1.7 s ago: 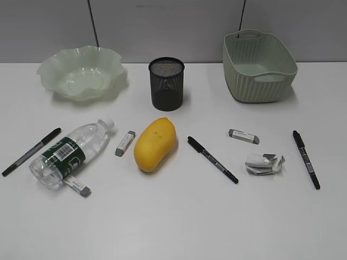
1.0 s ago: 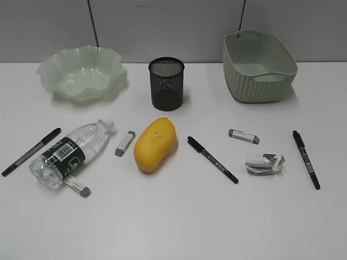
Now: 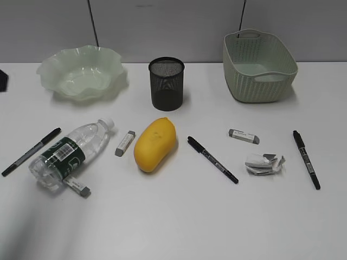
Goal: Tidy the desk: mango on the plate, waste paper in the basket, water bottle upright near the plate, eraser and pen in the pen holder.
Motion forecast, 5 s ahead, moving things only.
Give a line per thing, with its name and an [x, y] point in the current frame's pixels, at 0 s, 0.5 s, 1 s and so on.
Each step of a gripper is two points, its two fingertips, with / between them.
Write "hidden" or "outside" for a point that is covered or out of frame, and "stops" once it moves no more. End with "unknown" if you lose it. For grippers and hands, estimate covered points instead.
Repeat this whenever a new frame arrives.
yellow mango: [155, 145] [155, 145] [155, 145] [155, 145] [154, 142] [153, 133] [139, 112] [88, 70] [60, 49] [76, 64] [82, 75]
robot's left gripper: outside/[1, 85] [73, 124]/[105, 131] [120, 132]/[150, 143] [134, 136]/[162, 147] [133, 146]/[159, 158] [138, 144]/[160, 154] [129, 118]/[152, 128] [63, 76]/[89, 80] [45, 58]/[69, 58] [67, 73]/[88, 71] [66, 72]/[89, 70]

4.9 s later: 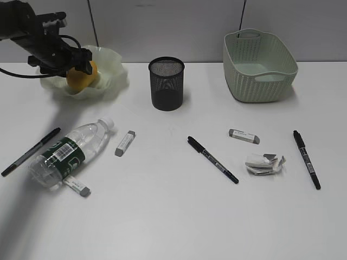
robot's left gripper: [67, 73]/[90, 71] [49, 60]/[75, 57] [22, 47]/[50, 44] outside/[11, 95] outside outside stops
robot's right gripper: outside outside outside outside outside outside outside outside [317, 139]/outside [263, 153]/[294, 168] [250, 154]/[277, 169]

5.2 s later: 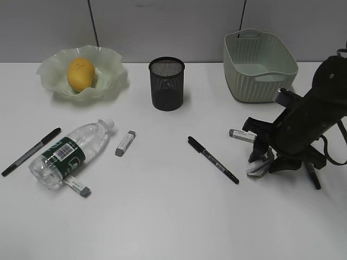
crumpled waste paper: [261, 163] [260, 133] [263, 79] [263, 38] hidden hidden hidden hidden hidden hidden hidden
robot's right gripper: [253, 159]/[272, 168] [260, 152]/[265, 154] [260, 57]/[266, 59] [268, 28]/[273, 29] [249, 47]/[274, 50] [262, 43]/[289, 41] [300, 16]/[332, 13] outside outside outside outside

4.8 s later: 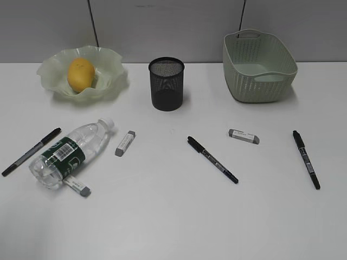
clear water bottle with green label: [72, 153] [72, 153] [72, 153] [70, 153] [70, 153] [70, 137] [54, 112] [26, 89] [3, 72] [14, 79] [26, 86]
robot's left gripper: outside outside/[25, 99] [51, 105]/[77, 118] [71, 128]/[94, 141] [72, 142]/[92, 154] [74, 135]/[91, 146] [58, 80]/[79, 87] outside/[20, 54] outside outside/[5, 59] [13, 83]/[37, 82]

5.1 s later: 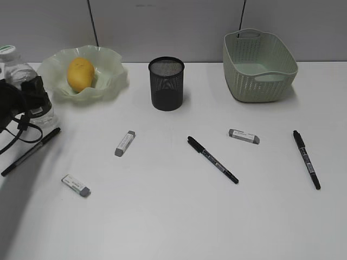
robot's left gripper: [15, 81]/[39, 80] [16, 85]/[43, 84] [14, 91]/[44, 91] [0, 103]/[32, 103] outside outside outside stops
robot's right gripper: outside outside outside outside outside outside outside outside outside [312, 126]/[346, 124] [289, 131]/[318, 127]

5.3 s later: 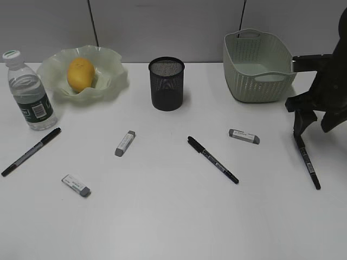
black marker pen: [306, 160] [306, 160] [307, 160] [300, 147] [245, 82] [184, 30] [169, 43] [169, 65] [168, 74] [167, 83] [166, 84]
robot's right gripper: [298, 132]/[323, 130] [293, 143]/[310, 142] [293, 141]/[304, 140] [293, 133]/[299, 132] [230, 56]/[236, 55] outside [166, 20]/[172, 20] [160, 38]/[178, 36] [181, 48]/[201, 41] [228, 45]/[251, 34] [308, 68]/[337, 54]

